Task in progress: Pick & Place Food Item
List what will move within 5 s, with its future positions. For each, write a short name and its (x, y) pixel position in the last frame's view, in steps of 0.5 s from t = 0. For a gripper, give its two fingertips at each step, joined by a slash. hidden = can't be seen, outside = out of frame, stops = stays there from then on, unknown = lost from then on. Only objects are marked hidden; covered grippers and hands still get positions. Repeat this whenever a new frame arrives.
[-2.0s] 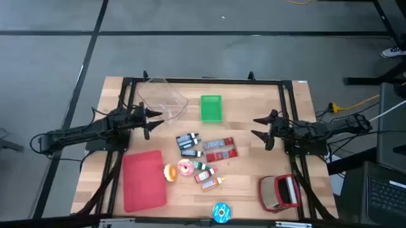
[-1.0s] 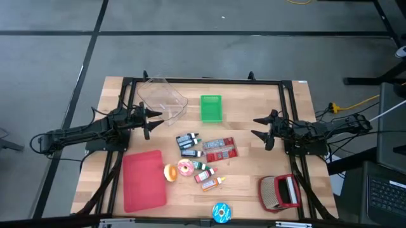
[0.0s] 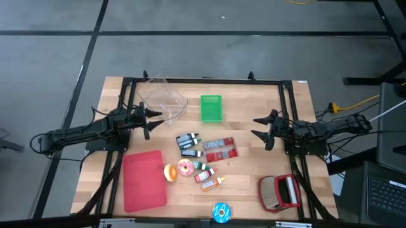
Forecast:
robot's left gripper: (163, 114)/(164, 121) (161, 110)/(164, 117) (162, 111)/(164, 118) (162, 109)/(164, 116) (163, 114)/(163, 122) (167, 123)/(166, 131) (173, 138)/(171, 145) (184, 150)/(181, 157) (188, 161)/(184, 168) (191, 156)/(187, 163) (190, 154)/(187, 161)
robot's right gripper: (251, 130)/(253, 120) (253, 122)/(257, 114) (254, 119)/(258, 112) (255, 117)/(259, 110) (258, 114)/(262, 106) (261, 113)/(265, 104) (262, 112)/(266, 103) (260, 114)/(263, 105) (259, 117)/(262, 108) stops

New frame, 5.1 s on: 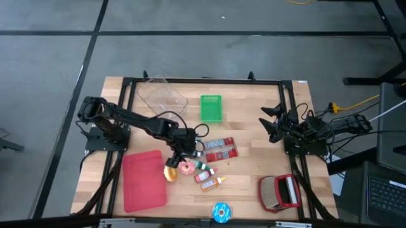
pink frosted donut: (187, 167) (187, 167) (187, 167) (198, 163) (210, 138) (217, 102) (215, 101) (211, 104) (210, 108) stops
robot's left gripper: (190, 154)/(186, 161) (189, 157)/(186, 164) (188, 160)/(186, 163) (197, 160)/(197, 160) (218, 133)/(218, 133) (215, 92)/(215, 92) (211, 99)/(211, 99) (208, 98)/(208, 99) (207, 105)/(207, 105) (208, 102)/(208, 105) (215, 93)/(214, 99)

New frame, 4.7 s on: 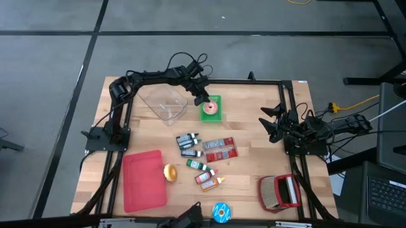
robot's left gripper: (209, 97)/(210, 102) (216, 97)/(215, 104) (191, 131)/(189, 140) (203, 152)/(202, 161) (203, 144)/(204, 153) (186, 142)/(188, 150) (180, 144)/(182, 152) (181, 146)/(183, 154) stops
robot's right gripper: (259, 118)/(261, 109) (259, 118)/(261, 109) (259, 118)/(261, 108) (254, 129)/(253, 118) (225, 141)/(226, 128) (219, 173)/(218, 160) (221, 196)/(221, 183) (223, 206)/(223, 193) (220, 208)/(220, 195) (220, 214)/(220, 201) (221, 209)/(221, 197)

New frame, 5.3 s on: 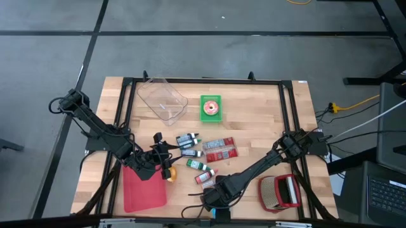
blue frosted donut: (220, 212) (219, 208) (214, 182) (211, 117) (210, 101) stops
robot's right gripper: (220, 205)/(220, 198) (219, 201)/(219, 200) (217, 169)/(217, 169) (213, 106)/(213, 106) (212, 95)/(212, 95) (212, 101)/(212, 101) (214, 100)/(214, 100) (214, 101)/(214, 101) (212, 103)/(215, 100) (210, 101)/(214, 96) (209, 91)/(214, 84)

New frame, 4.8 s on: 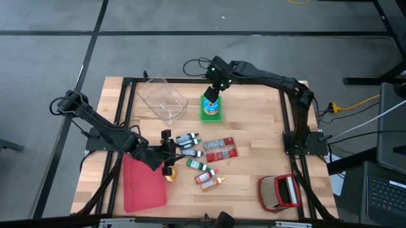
golden donut: (170, 172) (170, 172) (170, 172) (171, 174) (171, 174) (176, 172) (181, 171) (181, 172) hidden hidden hidden
robot's left gripper: (184, 147)/(185, 156) (171, 159)/(170, 164) (165, 170)/(163, 174) (165, 171)/(164, 172) (164, 173)/(164, 173) (173, 168)/(172, 169) (189, 161)/(189, 163) (188, 163)/(187, 172) (184, 170)/(184, 179) stops
robot's right gripper: (208, 93)/(213, 87) (209, 92)/(213, 85) (207, 96)/(212, 89) (207, 98)/(211, 90) (207, 99)/(210, 91) (207, 99)/(210, 91) (207, 99)/(210, 91) (207, 100)/(210, 92) (206, 103)/(209, 95) stops

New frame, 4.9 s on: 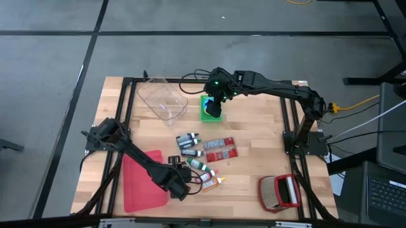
robot's left gripper: (182, 171)/(183, 178) (181, 170)/(181, 171) (190, 150)/(190, 151) (205, 122)/(205, 123) (207, 107)/(207, 107) (208, 104)/(208, 105) (211, 104)/(211, 105) (209, 104)/(209, 104) (210, 107)/(210, 108) (211, 106)/(209, 111) (212, 102)/(209, 110)
robot's right gripper: (206, 105)/(209, 97) (206, 105)/(209, 97) (210, 96)/(214, 87) (227, 80)/(231, 72) (231, 80)/(236, 72) (231, 79)/(235, 71) (230, 80)/(235, 72) stops

